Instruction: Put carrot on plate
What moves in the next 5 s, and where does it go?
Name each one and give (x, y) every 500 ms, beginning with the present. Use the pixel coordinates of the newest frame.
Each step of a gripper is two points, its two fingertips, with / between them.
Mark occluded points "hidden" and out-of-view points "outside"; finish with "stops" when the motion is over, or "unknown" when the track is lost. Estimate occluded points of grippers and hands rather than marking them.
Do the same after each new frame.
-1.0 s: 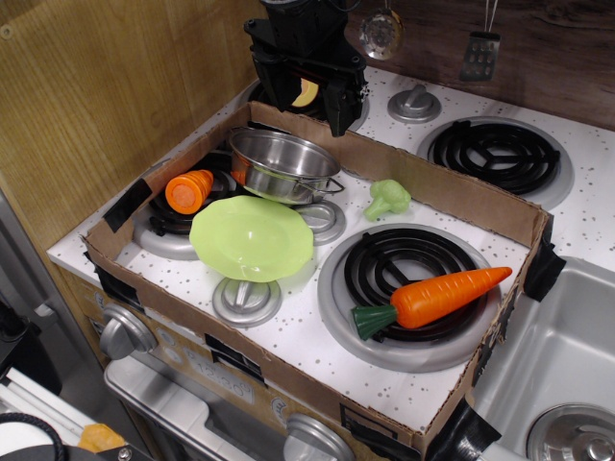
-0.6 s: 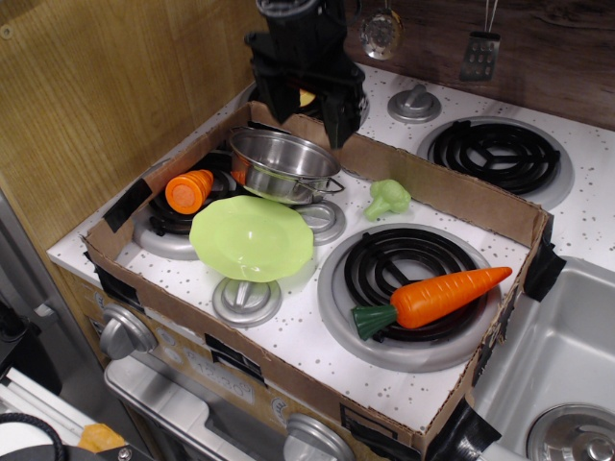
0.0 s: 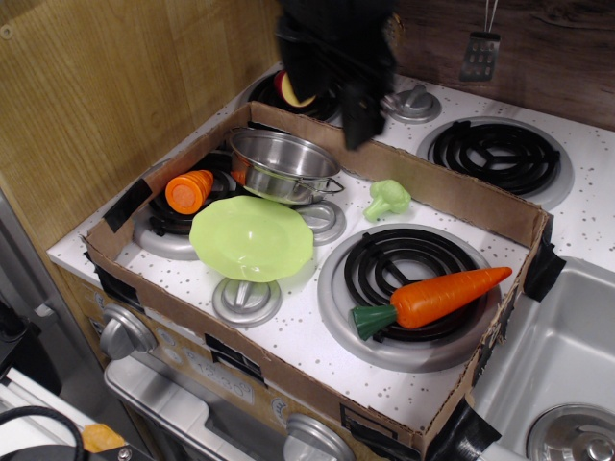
orange toy carrot with green top: (431, 301) (431, 301) (431, 301) (431, 301) (431, 301) (421, 290) (395, 259) (304, 200) (250, 197) (250, 211) (246, 212)
black robot gripper: (302, 101)/(353, 149) (372, 186)/(423, 251) (400, 240)/(450, 306) (403, 265)/(449, 328) (406, 279)/(451, 338) (398, 279)/(430, 323) (377, 250)/(405, 293) (291, 193)/(312, 232) (240, 189)/(256, 230) (240, 203)/(256, 244) (236, 205)/(251, 245)

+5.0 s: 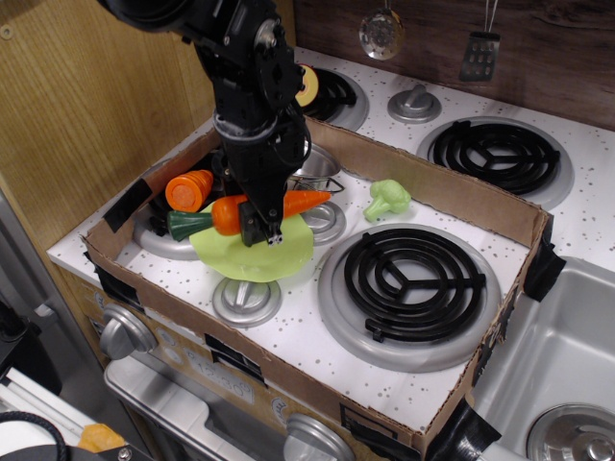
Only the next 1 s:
orange toy carrot with green top: (246, 212) (252, 231) (270, 231)
black robot gripper: (236, 205)/(251, 245) (229, 212)/(245, 257) (219, 206)/(234, 253)

